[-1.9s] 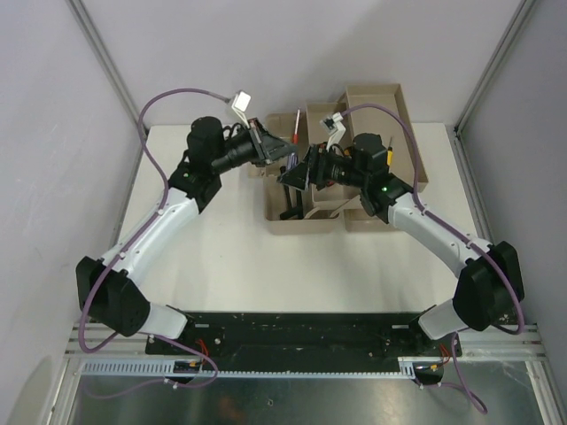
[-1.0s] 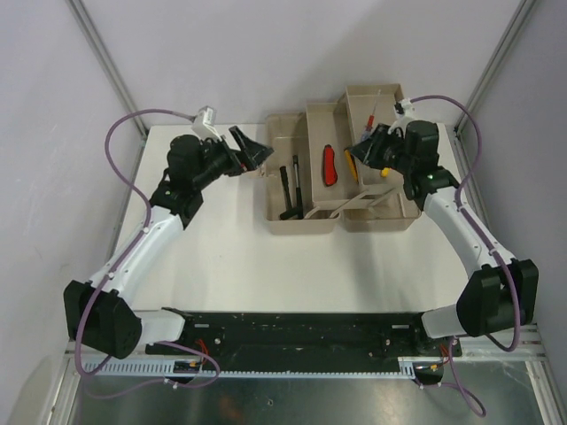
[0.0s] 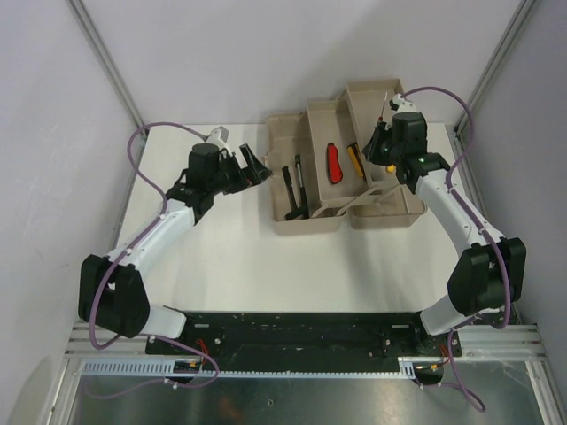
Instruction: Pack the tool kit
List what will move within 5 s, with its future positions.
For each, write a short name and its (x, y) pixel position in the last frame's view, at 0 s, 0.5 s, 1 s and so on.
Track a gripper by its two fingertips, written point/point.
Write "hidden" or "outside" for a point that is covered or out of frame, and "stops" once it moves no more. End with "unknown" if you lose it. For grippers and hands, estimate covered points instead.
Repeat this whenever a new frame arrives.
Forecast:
blue and red screwdriver: (380, 120) (393, 113) (386, 127) (372, 146) (372, 147) (372, 147) (372, 147) (370, 147) (376, 144) (372, 144) (354, 141)
yellow screwdriver: (392, 153) (394, 152) (394, 152) (394, 152) (394, 152) (394, 152) (394, 152) (392, 153) (394, 155) (390, 154) (372, 151)
robot's left gripper: (247, 180)/(269, 172) (247, 184)/(270, 176) (248, 188)/(271, 180) (249, 190)/(272, 182) (250, 189)/(268, 183) (248, 194)/(254, 191) (259, 202)/(265, 199) (264, 201)/(272, 199) stops
robot's right gripper: (367, 150)/(372, 151) (380, 140)/(385, 141) (376, 148)/(386, 150) (373, 149)/(390, 152) (441, 122)/(457, 134) (434, 173)/(438, 181) (418, 178)/(421, 185) (415, 165)/(419, 172) (416, 182)/(425, 188) (421, 186)/(422, 186) (425, 170)/(425, 170)

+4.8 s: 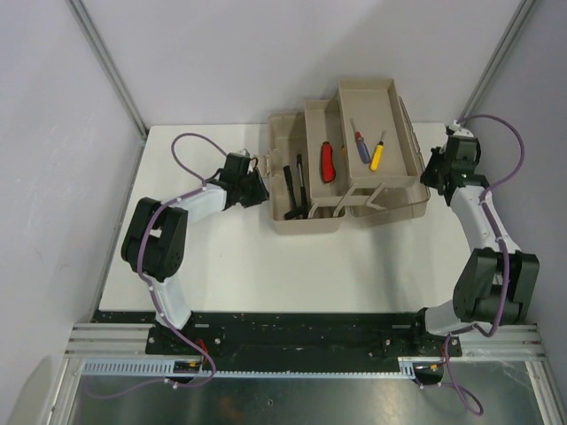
blue and red screwdriver: (360, 142) (342, 139) (320, 146) hidden hidden (307, 155) (310, 157) stops
beige toolbox with translucent lid: (346, 159) (340, 156) (331, 149) (324, 149) (321, 151) (313, 159) (309, 163) stops
yellow screwdriver: (378, 151) (357, 151) (331, 157) hidden hidden (319, 173) stops
robot's left gripper: (262, 201)/(271, 198) (263, 202)/(271, 199) (261, 204)/(270, 200) (249, 204)/(258, 199) (241, 204)/(252, 198) (227, 202)/(241, 194) (222, 199)/(236, 189) (230, 194)/(244, 182) (249, 181)/(257, 169) (261, 175)/(266, 165) (264, 178)/(266, 165)
robot's right gripper: (425, 176)/(426, 176) (417, 158)/(417, 158) (358, 138)/(359, 137) (311, 149)/(325, 145) (273, 165)/(302, 152) (295, 138)/(323, 133) (321, 138)/(349, 137) (327, 145)/(344, 145) (334, 153)/(348, 152) (332, 155)/(345, 155) (332, 153)/(344, 155)

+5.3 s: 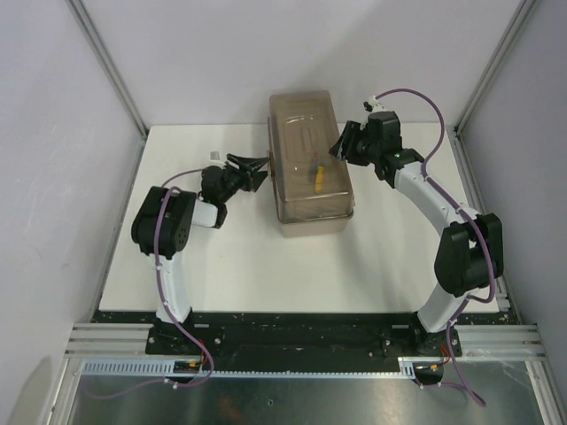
robot's left gripper: (269, 171)/(268, 159) (270, 175)/(270, 161) (270, 171)/(271, 158) (268, 171)/(271, 160) (265, 172)/(271, 161) (264, 166)/(271, 158) (263, 171)/(271, 161) (253, 171)/(265, 158) (245, 174)/(254, 162) (250, 175)/(261, 164) (254, 181)/(265, 171)

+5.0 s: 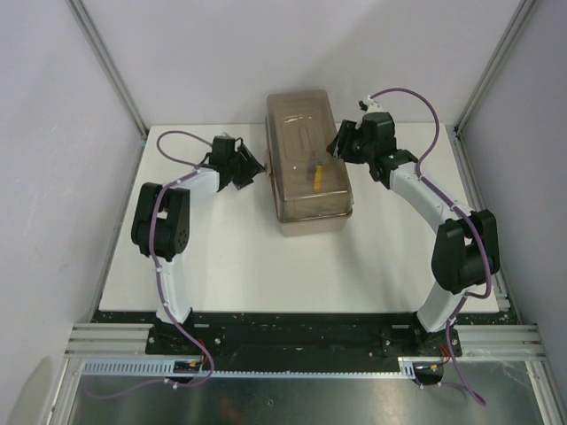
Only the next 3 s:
robot's left gripper: (254, 180)/(265, 170) (257, 177)/(267, 168) (261, 176)/(271, 168) (242, 174)/(259, 161) (226, 148)/(249, 140) (180, 171)/(211, 163) (143, 182)/(177, 171)
robot's right gripper: (328, 150)/(341, 152) (328, 150)/(340, 152) (327, 150)/(340, 152) (323, 151)/(341, 153) (331, 148)/(357, 151) (408, 156)/(440, 171) (432, 174)/(462, 196)

